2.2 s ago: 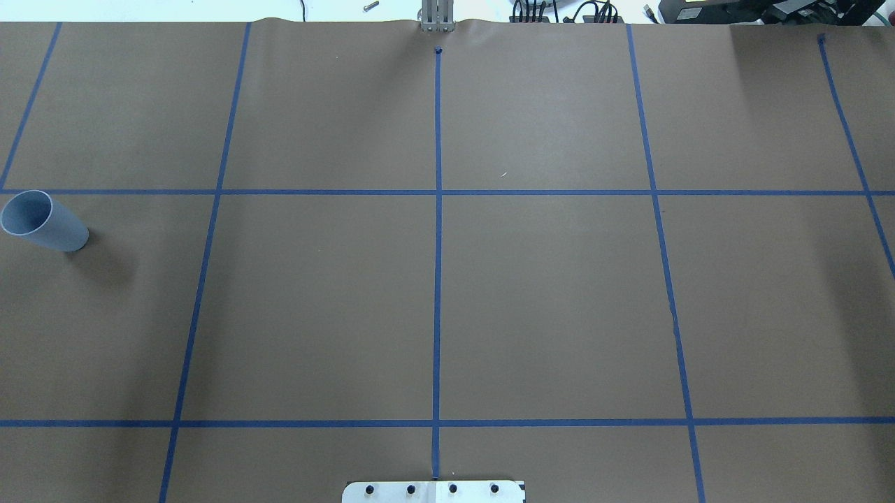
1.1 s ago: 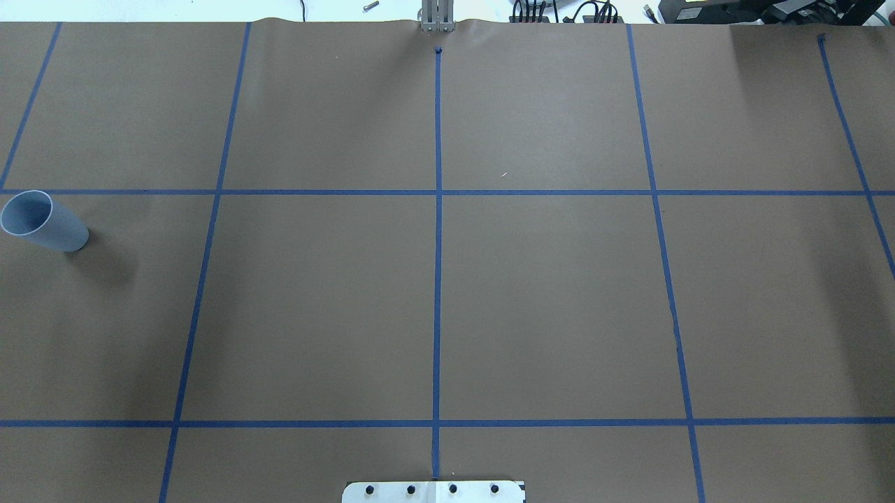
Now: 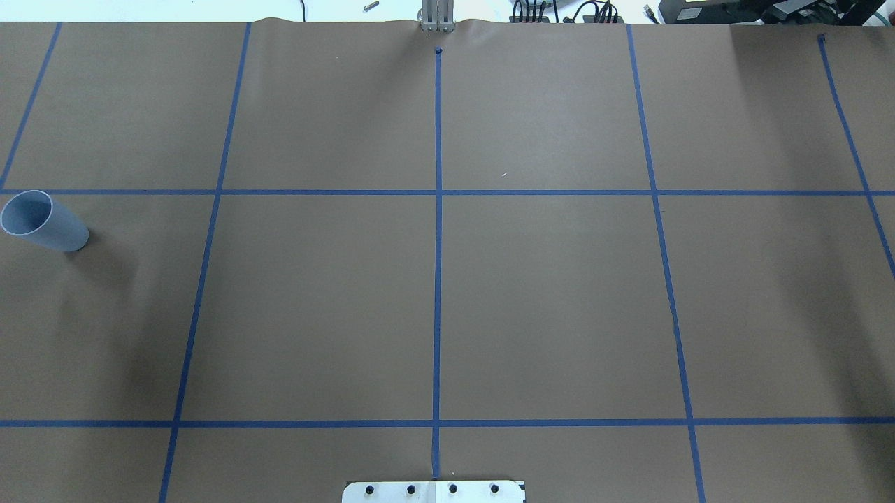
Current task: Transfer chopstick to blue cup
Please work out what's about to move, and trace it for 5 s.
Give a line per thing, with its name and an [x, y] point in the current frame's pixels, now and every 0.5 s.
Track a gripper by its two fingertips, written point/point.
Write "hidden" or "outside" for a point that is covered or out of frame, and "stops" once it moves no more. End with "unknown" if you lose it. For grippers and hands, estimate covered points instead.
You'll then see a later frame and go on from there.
blue cup: [45, 222] [45, 222] [45, 222] [64, 217] [152, 193] [240, 169] [358, 213] [447, 265] [449, 274] [444, 277] [439, 279]
robot's left gripper: outside outside outside/[17, 214] [22, 232]/[48, 237] [71, 210]/[74, 211] [188, 164]/[190, 163] [366, 219]/[369, 218] [430, 269]/[432, 268] [422, 277]/[426, 276] [404, 273]/[444, 269] [291, 198]/[350, 203]

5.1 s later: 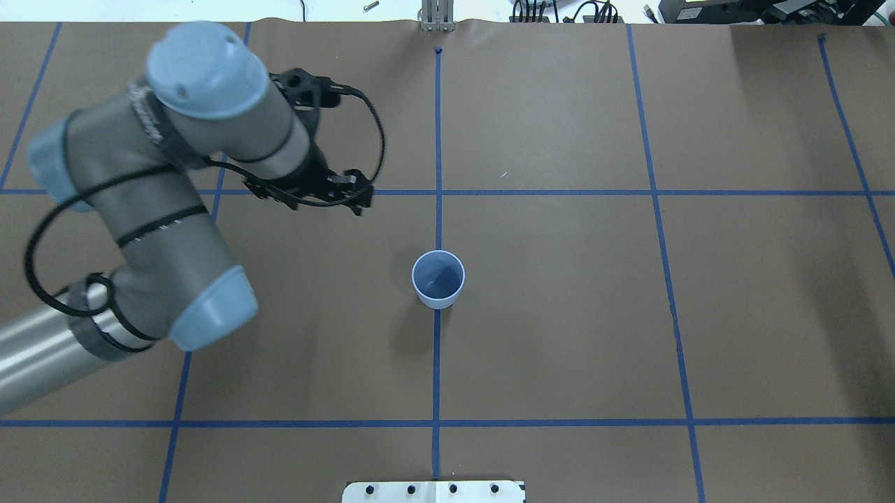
pink chopstick: hidden hidden hidden hidden hidden hidden hidden hidden hidden [778, 81] [635, 117]
robot's left gripper: [224, 170]/[281, 181] outside/[9, 127] outside outside outside outside outside outside outside outside outside
robot's right gripper: outside outside outside outside outside outside outside outside outside [880, 15]/[885, 18] [644, 54]/[648, 58]

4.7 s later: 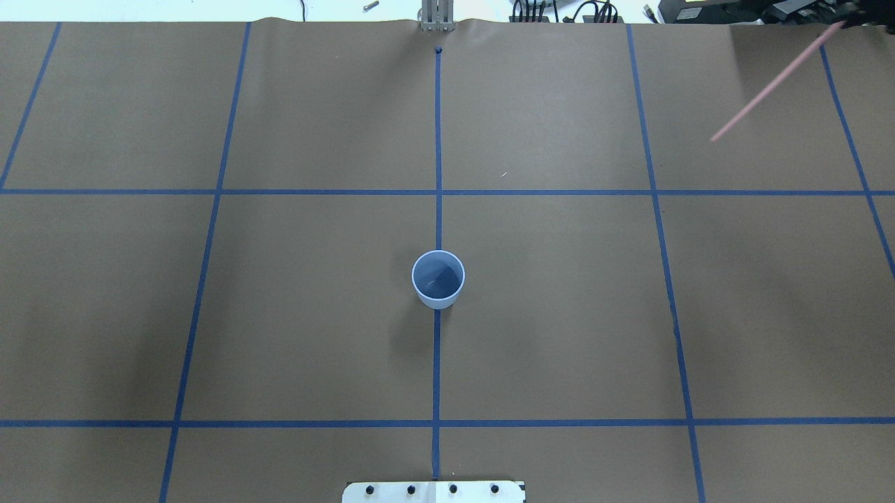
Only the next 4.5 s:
pink chopstick: [778, 81] [549, 146] [505, 201] [483, 230] [467, 244] [450, 246] stops
robot's right gripper: [753, 23]/[757, 26] [586, 91]/[590, 95] [535, 158]/[540, 162] [511, 181]/[516, 184] [489, 195]/[494, 198] [463, 197]/[484, 209] [458, 147]/[519, 176] [619, 61]/[691, 70] [861, 83]/outside outside

